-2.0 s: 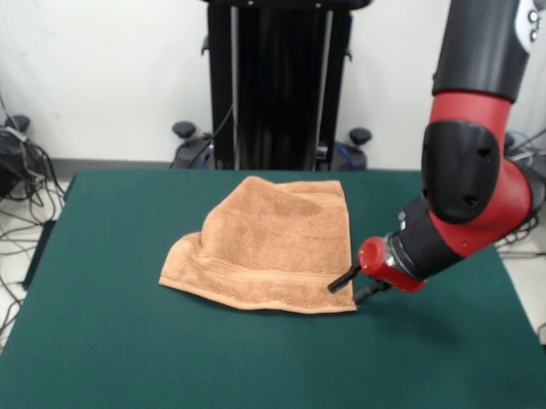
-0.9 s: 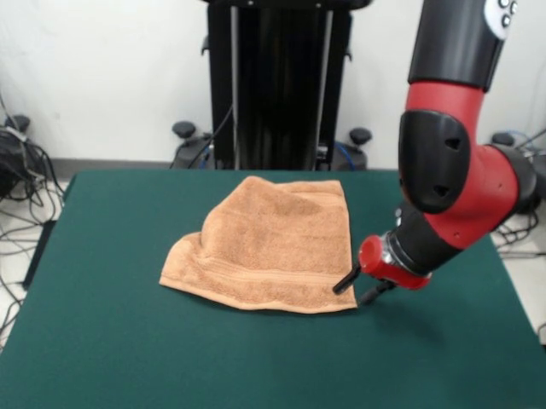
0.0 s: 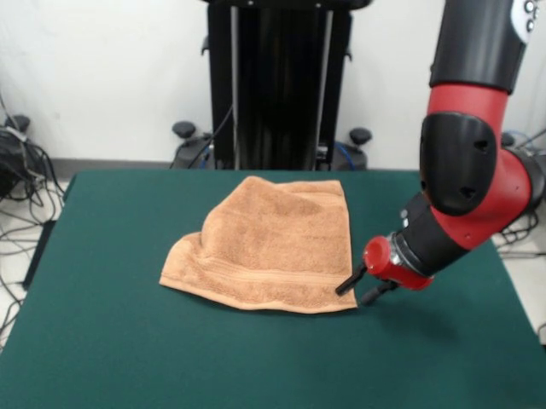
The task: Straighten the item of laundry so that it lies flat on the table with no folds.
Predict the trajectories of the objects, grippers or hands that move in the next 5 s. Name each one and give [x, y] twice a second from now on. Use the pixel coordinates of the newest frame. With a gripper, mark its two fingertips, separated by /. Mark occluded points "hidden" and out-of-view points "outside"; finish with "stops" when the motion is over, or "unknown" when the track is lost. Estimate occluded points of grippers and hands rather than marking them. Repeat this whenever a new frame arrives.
gripper: [359, 302]/[341, 297] [358, 302]/[340, 297] [357, 302]/[340, 296] [357, 301]/[339, 296] [356, 301]/[338, 296] [352, 301]/[335, 295] [342, 299]/[325, 294] stops

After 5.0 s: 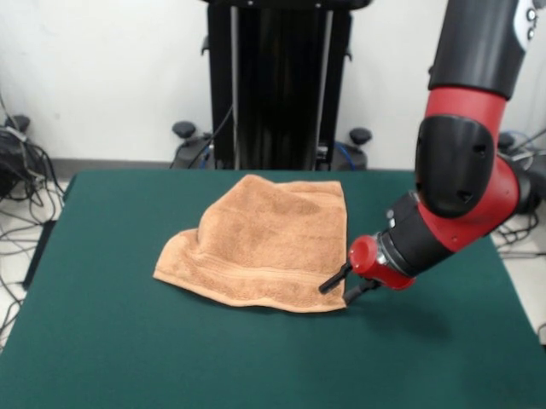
gripper: [340, 300]/[324, 294] [327, 304]/[327, 304] [323, 304]/[323, 304] [326, 305]/[326, 305] [333, 307]/[333, 307] [334, 307]/[334, 307] [333, 308]/[333, 308] [332, 309]/[332, 309] [331, 310]/[331, 310] [331, 310]/[321, 307] [330, 311]/[319, 307]

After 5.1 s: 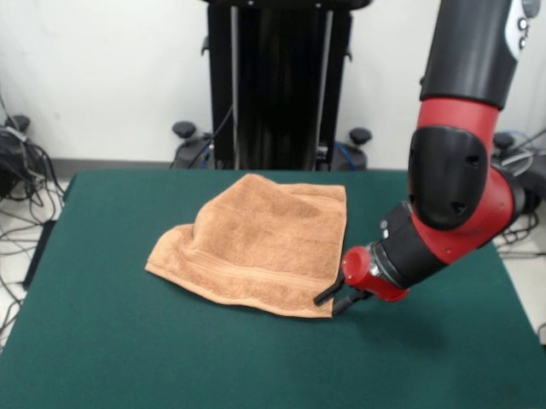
gripper: [330, 310]/[319, 307] [331, 311]/[318, 306] [331, 311]/[318, 306] [330, 311]/[318, 306] [330, 310]/[315, 305] [330, 310]/[314, 304] [327, 308]/[312, 302] [314, 300]/[298, 294] [309, 296]/[293, 290] [308, 298]/[293, 291] [306, 306]/[299, 303]

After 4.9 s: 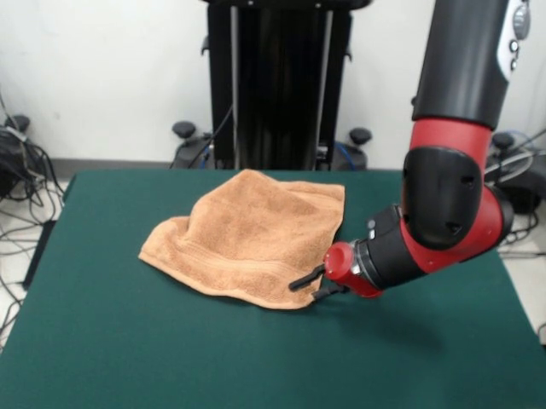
orange towel: [252, 239] [250, 240] [250, 240] [250, 240] [250, 240] [250, 240] [250, 240] [250, 241] [253, 243] [257, 248] [263, 254]
gripper: [308, 300]/[294, 295] [302, 306]/[302, 306] [302, 306]/[302, 306] [302, 306]/[302, 306] [302, 307]/[302, 307] [302, 308]/[302, 308] [302, 308]/[302, 308] [305, 308]/[305, 308] [313, 311]/[313, 311] [328, 315]/[328, 315] [341, 320]/[341, 320]

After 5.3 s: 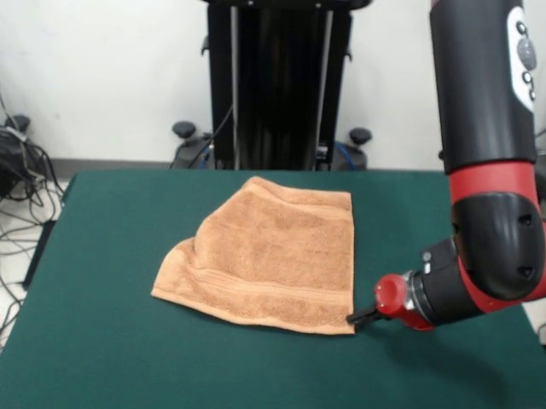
orange towel: [267, 258] [275, 267] [285, 275] [297, 284] [304, 289] stops
gripper: [351, 325]/[351, 325] [363, 332]/[363, 332] [378, 339]/[378, 339] [400, 348]/[400, 348] [408, 351]/[408, 351] [408, 350]/[408, 350] [406, 351]/[406, 351] [407, 353]/[402, 351] [407, 354]/[398, 352] [405, 342]/[392, 340] [394, 277]/[366, 276]

